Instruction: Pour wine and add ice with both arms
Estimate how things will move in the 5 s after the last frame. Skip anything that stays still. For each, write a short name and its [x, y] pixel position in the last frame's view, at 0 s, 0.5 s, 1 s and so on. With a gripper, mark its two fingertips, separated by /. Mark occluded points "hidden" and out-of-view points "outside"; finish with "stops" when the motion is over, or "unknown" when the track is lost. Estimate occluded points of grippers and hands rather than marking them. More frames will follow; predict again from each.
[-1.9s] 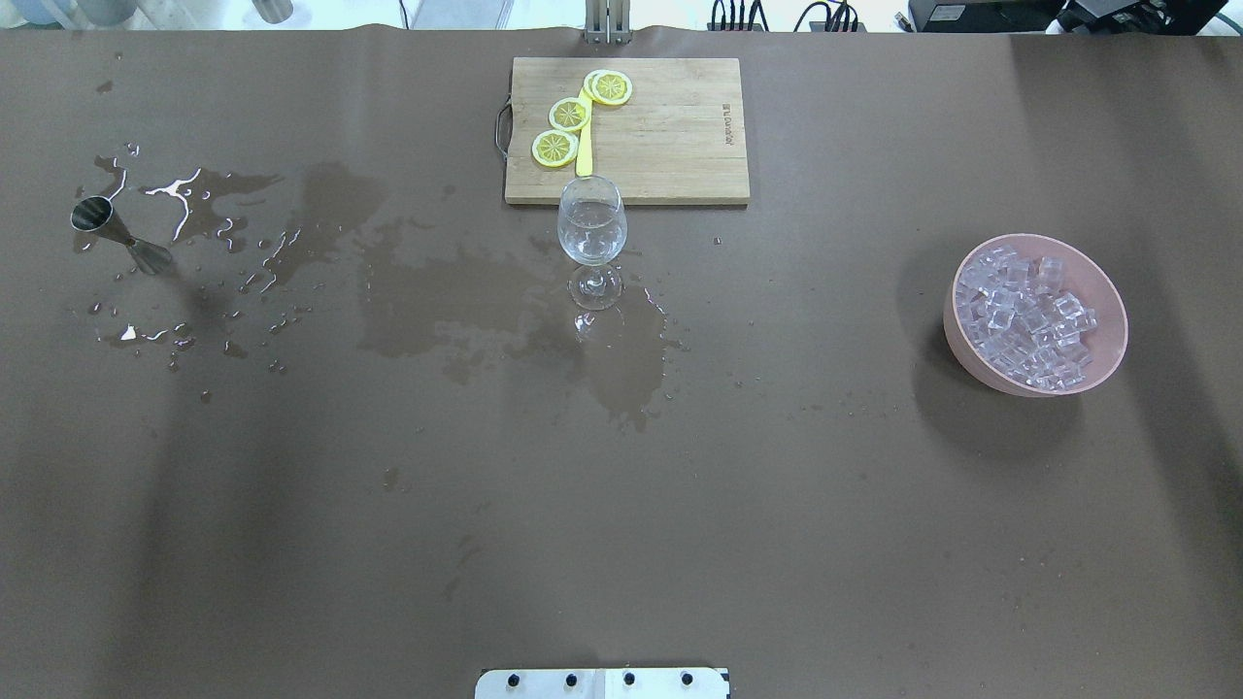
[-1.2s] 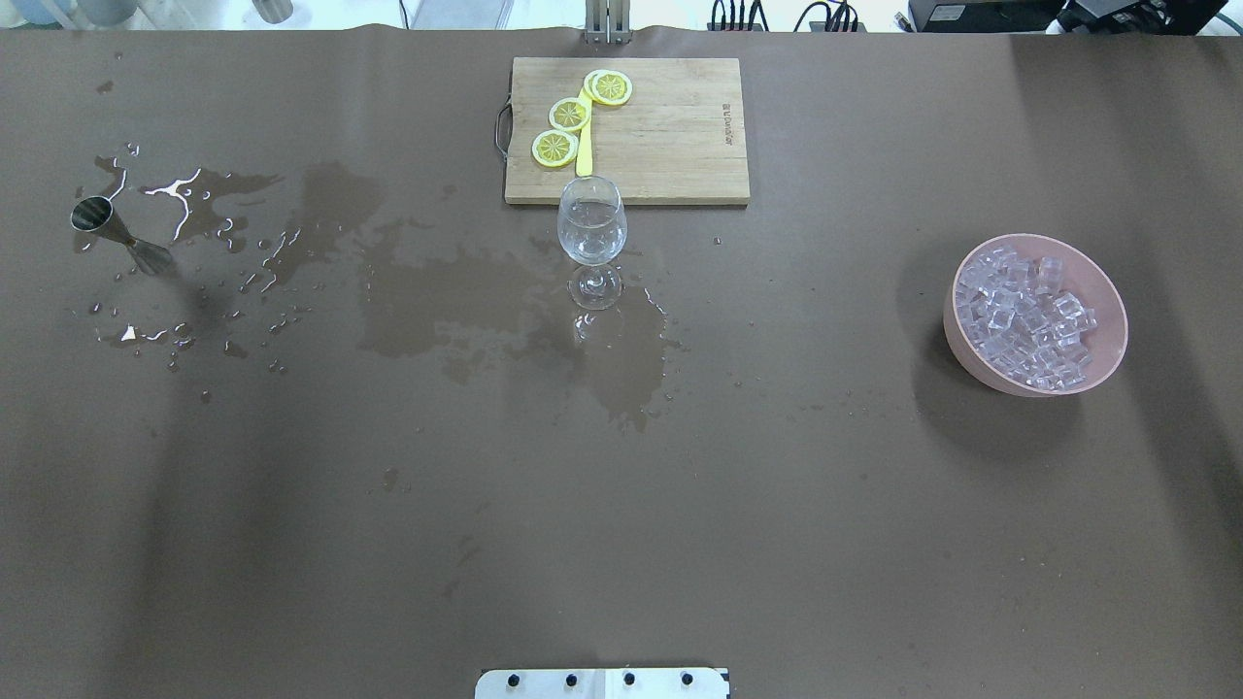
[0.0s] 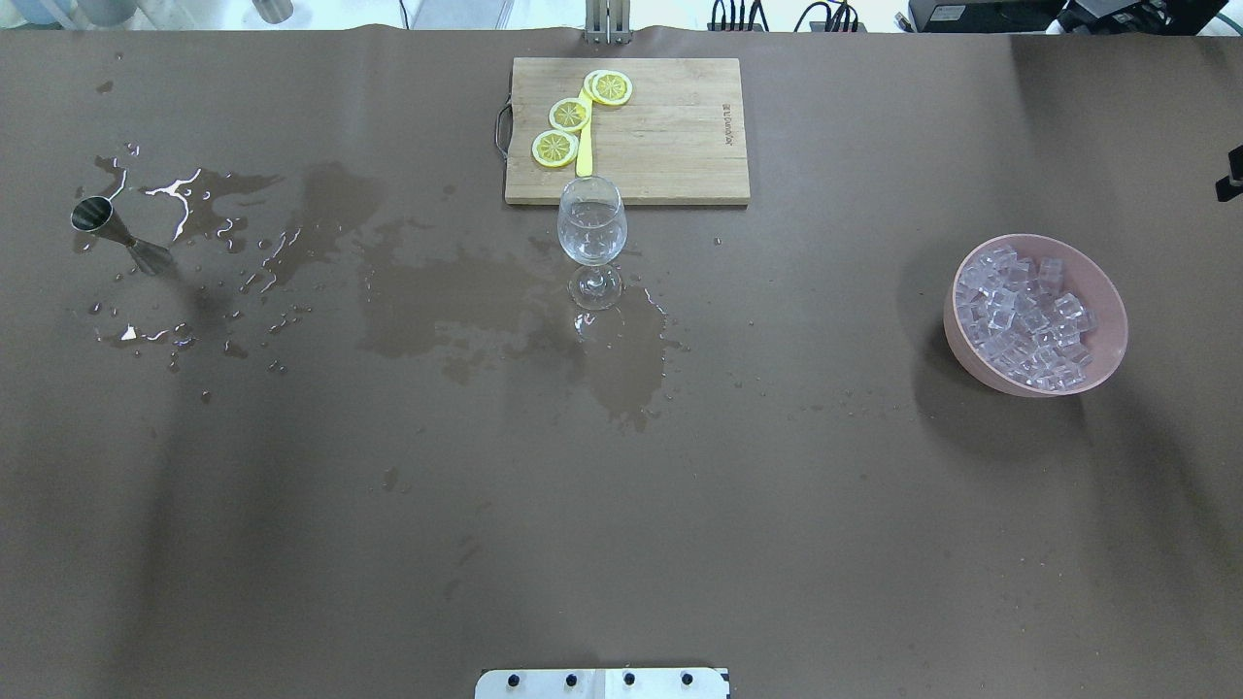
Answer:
robot's left gripper: outside outside outside outside outside outside/[8, 248] [9, 251]/[66, 264] [49, 250]/[107, 264] [77, 254]/[136, 267] [90, 255]/[149, 267] [89, 245]/[150, 257]
robot's right gripper: [1228, 194]/outside [1119, 214]/[1203, 220] [1049, 255]/[1130, 261] [1022, 287]/[1102, 293] [1008, 317]/[1083, 321] [1002, 329]/[1073, 331] [996, 332]/[1062, 333] [994, 321]/[1054, 322] [1014, 317]/[1047, 318] [1016, 308]/[1046, 310] [1022, 293]/[1051, 295]

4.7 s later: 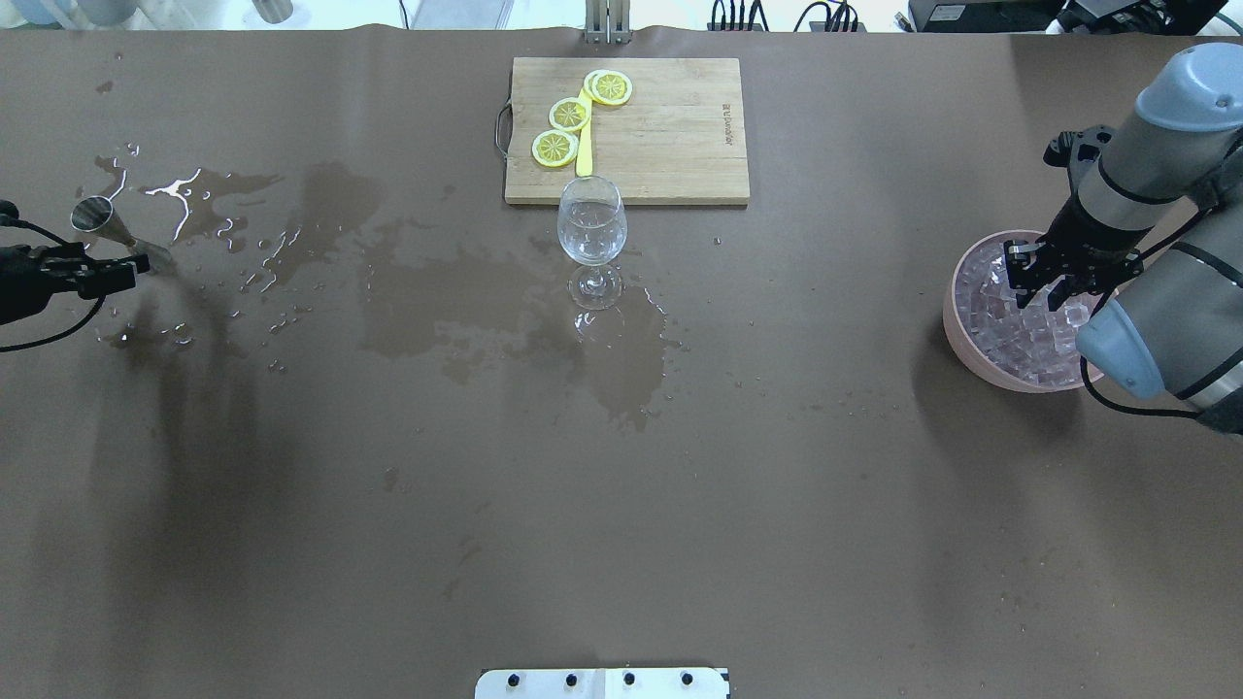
clear ice cube: [1041, 303] [1040, 302] [1038, 302] [1037, 301] [1037, 301] [1035, 302] [1034, 297] [1036, 285] [1043, 274] [1056, 275] [1070, 251]
robot's left gripper: [88, 250]/[148, 262] [90, 246]/[151, 259] [96, 249]/[155, 262] [104, 239]/[163, 251] [98, 239]/[158, 251] [105, 239]/[163, 250] [111, 238]/[162, 248] [118, 235]/[156, 242] [126, 232]/[158, 238] stops
robot's right gripper: [1020, 302]/[1049, 304] [1022, 289]/[1049, 292] [1008, 295]/[1050, 299] [1004, 300]/[1058, 304] [1011, 301]/[1061, 304] [1012, 304]/[1048, 306] [1023, 300]/[1043, 301] [1022, 283]/[1042, 285] [1029, 272]/[1049, 275] [1045, 273]/[1067, 276] [1053, 256]/[1074, 258]

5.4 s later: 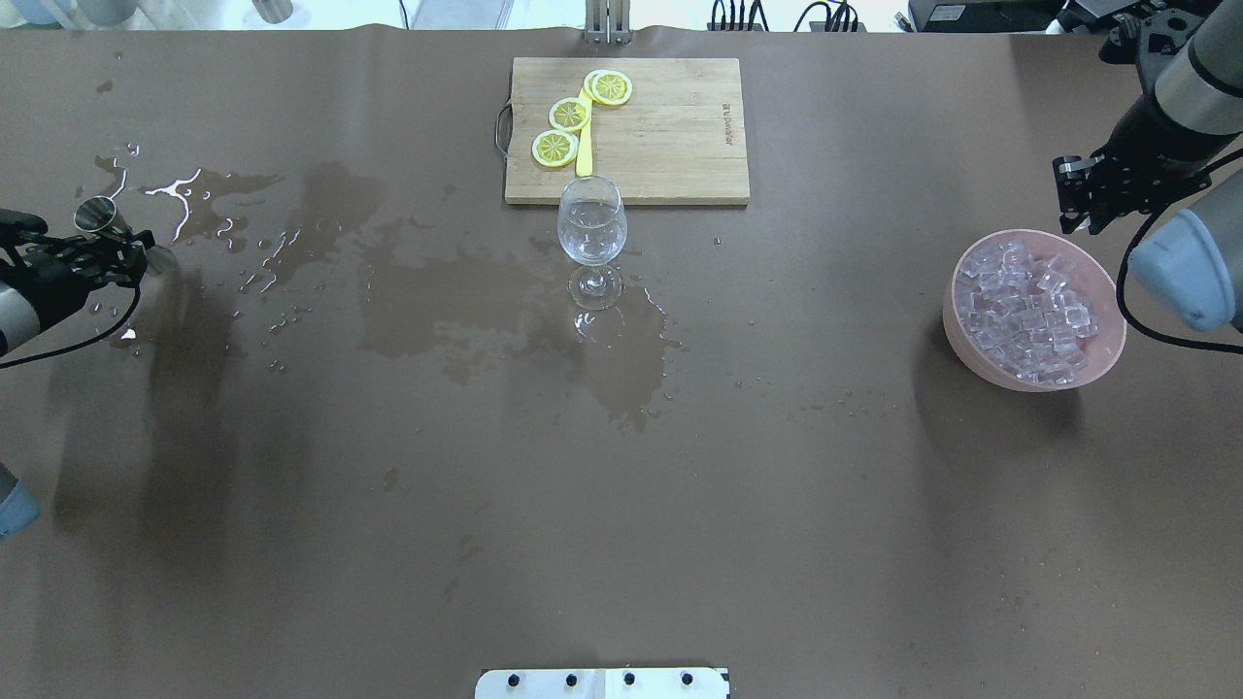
steel jigger: [122, 235] [127, 232] [137, 220] [171, 184] [234, 132] [300, 97] [406, 138] [462, 148] [487, 165] [515, 205] [528, 196]
clear ice cube: [1082, 227] [1089, 212] [1094, 203] [1101, 199] [1125, 180] [1150, 155] [1149, 147] [1164, 157] [1171, 157] stops
robot's left gripper: [135, 233]/[154, 237] [138, 232]/[152, 235] [144, 227]/[158, 230] [187, 183]/[201, 186] [248, 123]/[263, 125] [318, 105]/[333, 106] [426, 145]/[441, 147] [469, 153]/[484, 157] [493, 169]/[510, 178] [511, 195]/[527, 207] [521, 186]/[537, 198]
robot's right gripper: [1066, 228]/[1088, 228] [1071, 212]/[1092, 212] [1078, 204]/[1100, 204] [1082, 201]/[1104, 202] [1114, 178]/[1137, 178] [1133, 156]/[1156, 156] [1130, 146]/[1153, 147] [1147, 159]/[1171, 160] [1153, 159]/[1178, 160] stops

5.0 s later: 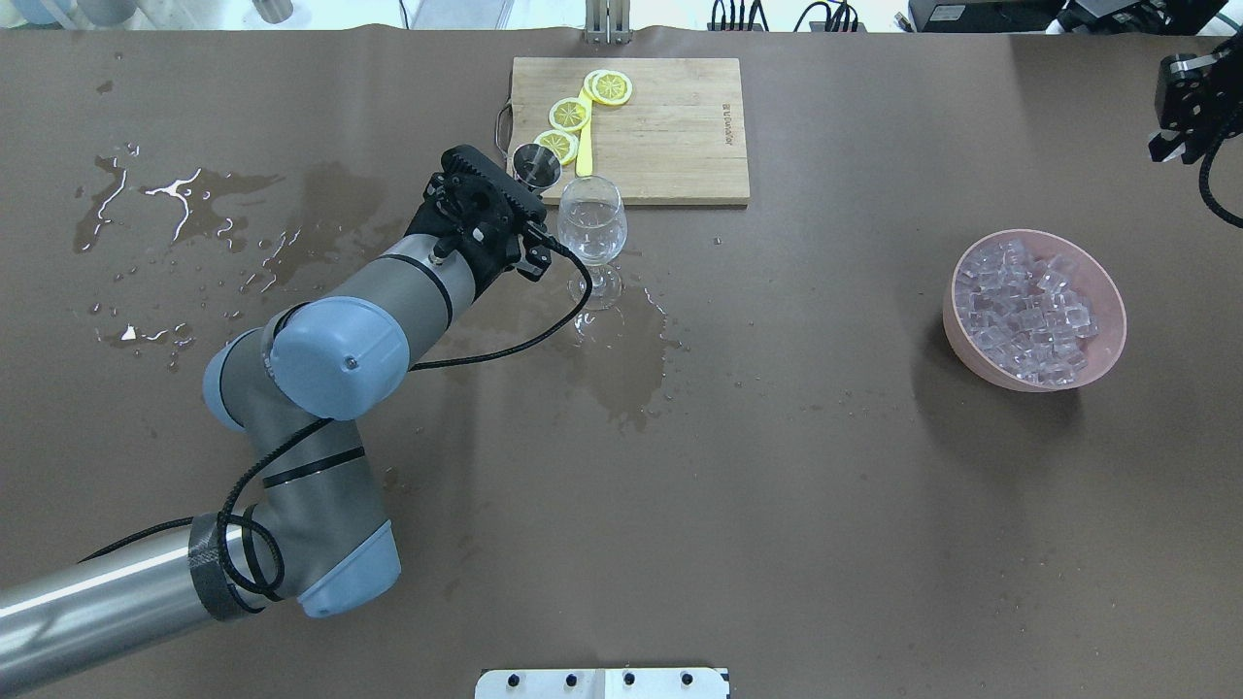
steel jigger: [528, 196] [530, 185] [528, 179] [526, 177] [530, 172] [531, 168] [532, 165] [531, 167] [535, 166] [536, 156] [532, 133]
clear ice cube: [1175, 153] [1167, 152] [1153, 148] [1141, 148] [1138, 149] [1125, 154] [1109, 159] [1091, 157] [1088, 156] [1079, 153] [1064, 147]
robot's left gripper: [521, 186]/[537, 199] [518, 169]/[532, 183] [513, 155]/[525, 171] [506, 148]/[518, 165] [510, 146]/[521, 163] [516, 142]/[526, 160] [521, 154]/[530, 171] [521, 155]/[528, 173] [522, 153]/[529, 170] [532, 142]/[537, 160] [523, 113]/[527, 132]
robot's right gripper: [1156, 154]/[1181, 156] [1150, 155]/[1174, 157] [1134, 149]/[1159, 151] [1123, 149]/[1148, 150] [1122, 153]/[1147, 153] [1112, 159]/[1137, 159] [1092, 164]/[1117, 164] [1074, 162]/[1099, 163] [1068, 163]/[1093, 164] [1064, 162]/[1089, 162] [1047, 153]/[1072, 154]

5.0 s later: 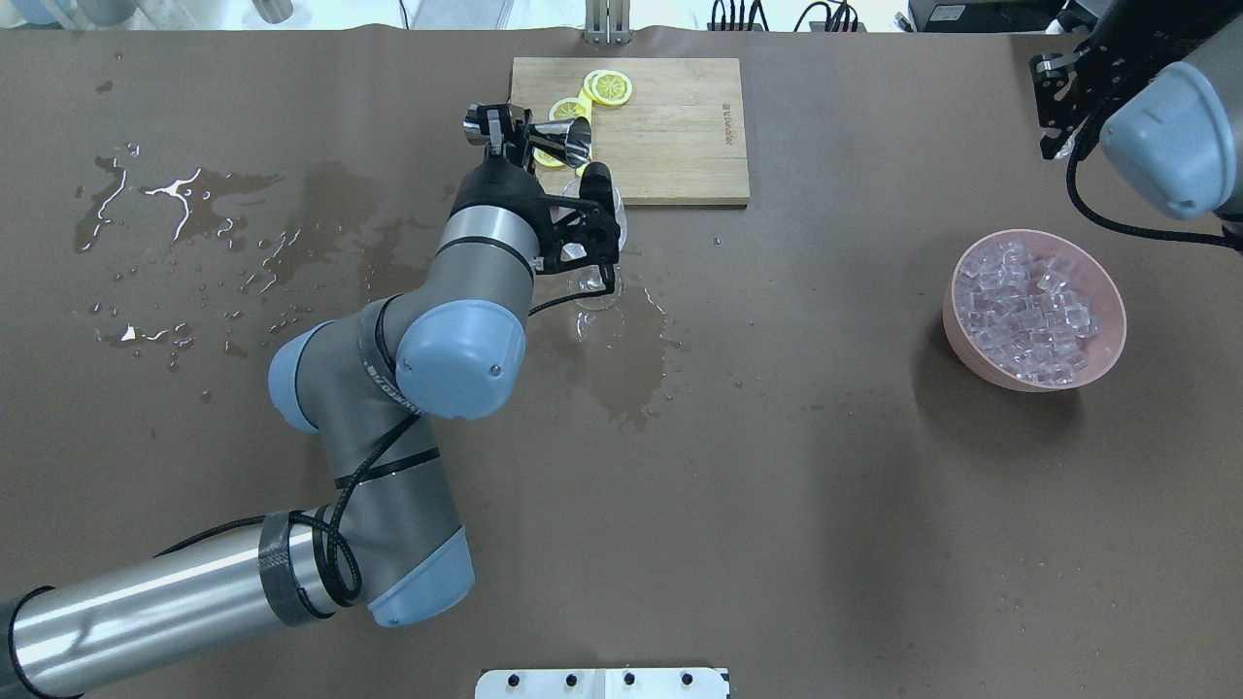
steel jigger: [532, 134] [503, 93] [492, 97] [503, 124] [516, 144] [509, 134] [502, 124] [444, 142] [352, 145] [269, 139] [180, 161]
clear ice cube: [1064, 148] [1043, 139] [1023, 132] [1013, 128] [981, 120] [938, 117] [894, 114] [841, 101] hidden hidden hidden
robot's left gripper: [524, 114]/[528, 133] [493, 69]/[498, 89] [484, 75]/[488, 95] [498, 105]/[499, 124] [511, 125]/[511, 144] [516, 122]/[516, 141] [508, 99]/[515, 119] [436, 121]/[449, 138] [350, 126]/[366, 140] [272, 128]/[289, 137] [185, 150]/[202, 156]
robot's right gripper: [1048, 153]/[1073, 154] [1027, 144]/[1052, 145] [1006, 140]/[1031, 141] [1001, 135]/[1026, 136] [967, 126]/[991, 128] [915, 127]/[940, 129] [875, 124]/[901, 127] [825, 109]/[850, 111] [746, 104]/[770, 105] [669, 122]/[692, 121] [607, 155]/[630, 153]

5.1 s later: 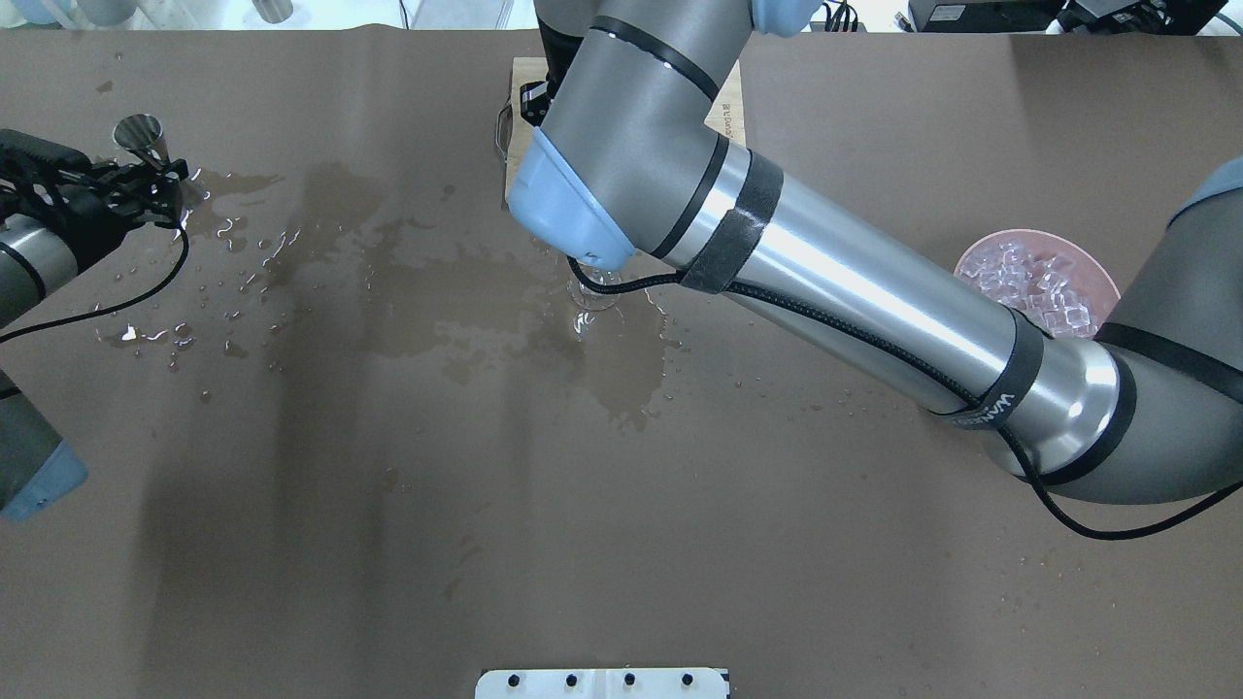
steel jigger: [157, 167] [130, 195] [115, 218] [119, 231] stops
robot's left gripper: [168, 161]/[185, 166] [131, 197]/[147, 201] [128, 219]/[143, 223] [129, 232]/[144, 235] [130, 233]/[145, 236] [126, 232]/[145, 236] [122, 230]/[148, 236] [87, 236]/[150, 250] [26, 271]/[90, 286] outside/[34, 211] outside
robot's right gripper: [602, 164]/[624, 161] [588, 180]/[609, 177] [583, 180]/[605, 176] [583, 180]/[606, 176] [572, 175]/[618, 168] [570, 145]/[648, 133] [689, 87]/[777, 76] [847, 131]/[935, 121] [1015, 208]/[1101, 186] [1196, 181]/outside outside

